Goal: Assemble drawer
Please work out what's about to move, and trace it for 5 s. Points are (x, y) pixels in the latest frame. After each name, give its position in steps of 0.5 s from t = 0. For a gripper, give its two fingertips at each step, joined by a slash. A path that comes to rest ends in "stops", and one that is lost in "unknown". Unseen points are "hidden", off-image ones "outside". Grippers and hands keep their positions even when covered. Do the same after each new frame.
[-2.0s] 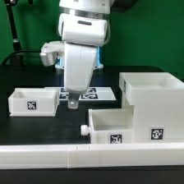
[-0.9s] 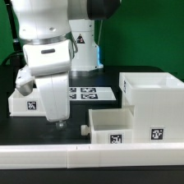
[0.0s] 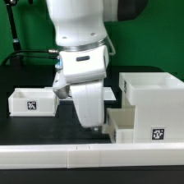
white drawer with knob: (131, 128) (143, 128) stops
robot gripper: (97, 134)/(95, 117) (108, 133)/(105, 115) (100, 130)/(99, 112) (80, 105)/(85, 89) (75, 101)/(82, 85) (62, 98)/(75, 84) (51, 96)/(72, 86) (40, 93)/(69, 87) (35, 93)/(68, 90) (39, 96)/(70, 94) (44, 100)/(74, 101)

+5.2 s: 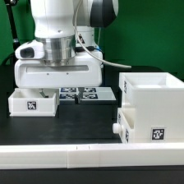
white drawer with knob: (34, 102) (34, 102) (38, 102) (39, 102) (48, 97) (53, 96) (57, 97) (64, 98) (72, 101) (78, 104) (84, 106)
robot gripper: (47, 103)/(76, 103) (47, 104)/(76, 104) (58, 104)/(63, 104) (59, 105)/(63, 104) (68, 97)/(73, 97) (70, 94)/(74, 93) (70, 92)/(73, 91) (68, 94)/(70, 92) (68, 98)/(69, 95) (71, 100)/(72, 98) (76, 103)/(76, 100)

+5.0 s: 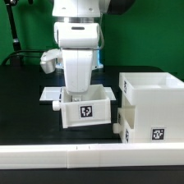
white drawer with knob: (84, 106) (89, 108) (96, 110) (97, 110) (100, 110) (97, 111) (98, 111) (100, 111) (101, 112) (100, 110) (97, 107)
robot gripper: (76, 103)/(76, 100) (81, 105)/(81, 102) (88, 107)/(88, 104) (88, 107)/(88, 104) (91, 107)/(90, 105) (88, 108)/(88, 105) (89, 108)/(89, 105) (90, 107)/(90, 104) (91, 107)/(90, 104) (89, 105)/(88, 103) (86, 103)/(85, 101)

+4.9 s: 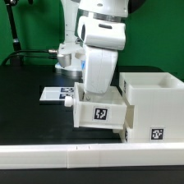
white drawer with knob: (98, 106) (98, 108) (99, 107) (100, 106) (100, 107) (100, 109) (102, 109) (101, 107) (103, 106) (105, 108) (109, 109)
robot gripper: (87, 102)/(87, 100) (87, 104)/(86, 101) (89, 103)/(88, 100) (90, 101)/(89, 99) (90, 102)/(89, 100) (90, 104)/(90, 102) (92, 105)/(92, 103) (92, 103)/(91, 100) (93, 102)/(92, 100) (96, 104)/(95, 102) (99, 106)/(97, 102)

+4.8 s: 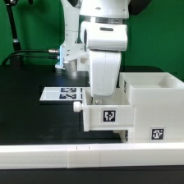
white drawer with knob: (107, 109) (111, 109) (116, 109) (116, 109) (116, 109) (116, 109) (116, 109) (116, 109) (120, 109) (129, 109) (143, 109)
robot gripper: (97, 106)/(96, 103) (101, 108)/(99, 100) (106, 110)/(101, 96) (106, 102)/(101, 88) (87, 88)/(86, 75) (83, 86)/(83, 73) (77, 99)/(75, 85) (62, 108)/(64, 93) (75, 109)/(77, 93) (90, 109)/(91, 93) (107, 107)/(108, 91)

